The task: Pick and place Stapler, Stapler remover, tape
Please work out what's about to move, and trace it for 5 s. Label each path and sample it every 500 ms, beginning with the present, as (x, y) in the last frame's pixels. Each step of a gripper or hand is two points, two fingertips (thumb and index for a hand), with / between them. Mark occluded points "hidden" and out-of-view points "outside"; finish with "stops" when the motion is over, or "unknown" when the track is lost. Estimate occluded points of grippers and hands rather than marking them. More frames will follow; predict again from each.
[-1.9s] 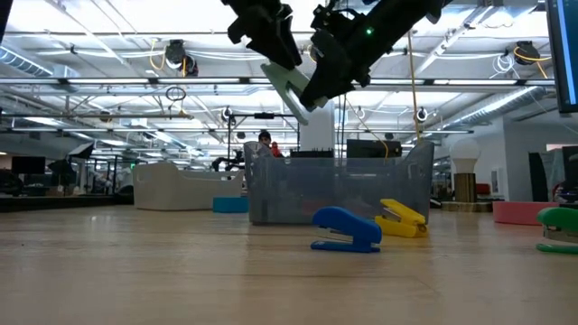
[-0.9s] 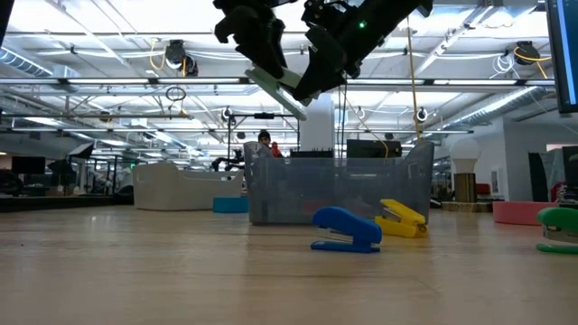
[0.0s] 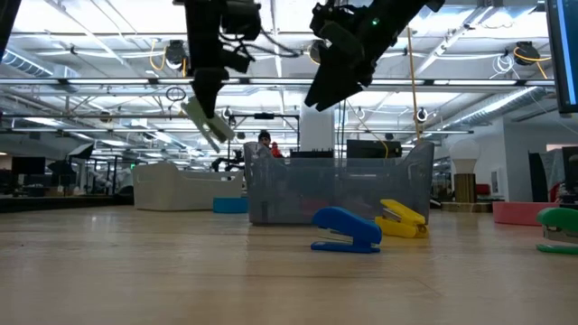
pale grey-white stapler: (207, 123) (202, 148) (204, 167) hidden hidden hidden hidden hidden hidden hidden hidden
robot's left gripper: (209, 117)/(211, 119) (202, 143)/(207, 145) (203, 161)/(209, 163) (205, 168)/(211, 170) (202, 174)/(208, 177) (202, 168)/(208, 170) (210, 96)/(214, 93) (247, 81)/(246, 79) (281, 144)/(279, 145) (291, 167)/(290, 168) (295, 176)/(294, 176)
robot's right gripper: (308, 104)/(320, 110) (311, 106)/(323, 111) (311, 106)/(323, 112) (310, 106)/(324, 113) (309, 105)/(323, 112) (307, 103)/(321, 111) (312, 107)/(325, 114) (323, 112)/(335, 117) (354, 80)/(367, 90) (354, 78)/(367, 88) (364, 99)/(378, 108)

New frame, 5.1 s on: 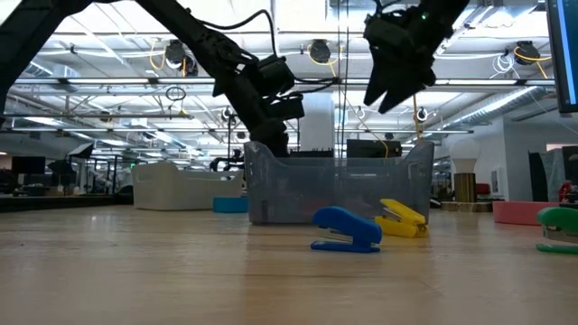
light blue tape roll: (231, 204) (231, 204) (231, 204) (231, 204) (231, 204) (231, 204) (231, 204) (231, 204) (241, 169) (259, 81) (279, 14)
robot's left gripper: (296, 173)/(296, 174) (309, 148)/(311, 150) (312, 170)/(314, 172) (313, 184)/(314, 185) (297, 190)/(298, 190) (246, 184)/(246, 182) (241, 191)/(236, 189) (232, 208)/(224, 208) (235, 205)/(232, 205) (255, 105)/(254, 104) (289, 19)/(289, 15)
robot's right gripper: (367, 107)/(382, 115) (360, 107)/(376, 117) (356, 91)/(372, 104) (355, 90)/(372, 104) (355, 90)/(372, 104) (355, 90)/(372, 104) (356, 90)/(371, 104) (357, 90)/(370, 103) (356, 90)/(370, 103) (347, 81)/(362, 96) (311, 11)/(318, 22)

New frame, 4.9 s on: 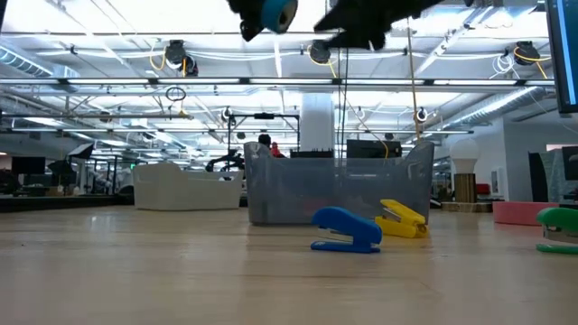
robot's left gripper: (285, 27)/(285, 24) (289, 11)/(290, 6) outside outside outside outside outside outside (87, 42)/(104, 18) (122, 41)/(135, 20) (127, 48)/(140, 28)
robot's right gripper: (314, 27)/(322, 44) outside outside outside outside outside outside (313, 11)/(323, 8) (301, 78)/(313, 88) (305, 146)/(321, 154) (315, 170)/(334, 178)

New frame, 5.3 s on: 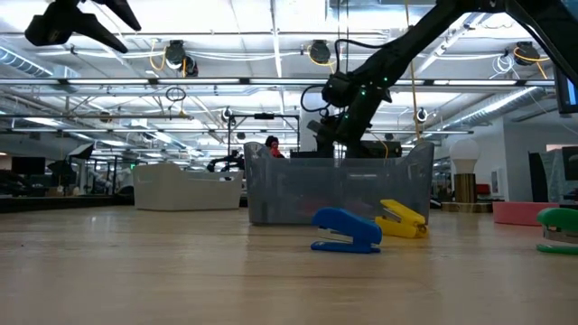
dark blue staple remover: hidden hidden hidden hidden hidden hidden (368, 91) hidden hidden hidden (284, 11)
robot's left gripper: (129, 52)/(142, 34) (139, 51)/(151, 32) (144, 52)/(156, 34) (146, 53)/(157, 35) (146, 53)/(157, 35) (146, 52)/(158, 35) (192, 9)/outside outside outside outside outside
robot's right gripper: (317, 170)/(336, 178) (316, 181)/(335, 188) (365, 190)/(383, 193) (396, 192)/(411, 191) (421, 216)/(436, 213) (425, 202)/(427, 202) (348, 64)/(349, 67) outside outside outside (269, 9)/(270, 13)

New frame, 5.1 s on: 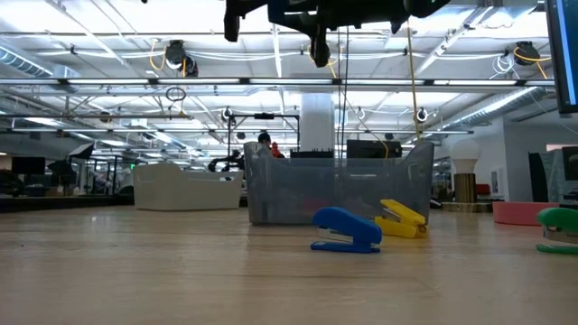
dark blue staple remover: (284, 11) (258, 23) (199, 51) hidden hidden hidden hidden hidden hidden hidden hidden
robot's left gripper: outside outside (187, 48)/(189, 43) outside outside outside outside outside outside (121, 39)/(128, 25) (221, 66)/(224, 60)
robot's right gripper: (270, 12)/(270, 17) (276, 12)/(276, 27) (289, 29)/(289, 55) (290, 40)/(291, 63) (291, 42)/(292, 64) (291, 42)/(292, 64) (291, 42)/(292, 63) (291, 42)/(292, 64) (291, 42)/(292, 64) (294, 49)/(295, 70) (341, 57)/(344, 65)

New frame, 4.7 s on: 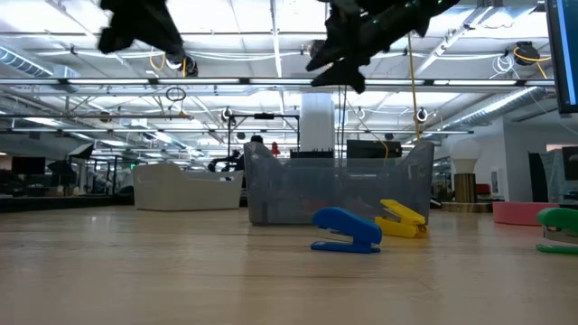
human hand: outside outside outside outside outside outside outside outside outside (77, 11)/(221, 45) (34, 50)/(257, 49)
robot's left gripper: (179, 54)/(183, 46) (256, 76)/(259, 72) (308, 110)/(311, 109) (312, 172)/(315, 171) (314, 175)/(319, 174) (303, 182)/(310, 180) (313, 181)/(314, 183) (314, 184)/(314, 187) (302, 187)/(301, 189) (303, 185)/(297, 189) (311, 182)/(306, 185)
robot's right gripper: (308, 68)/(312, 82) (367, 50)/(368, 52) (387, 62)/(387, 62) stops

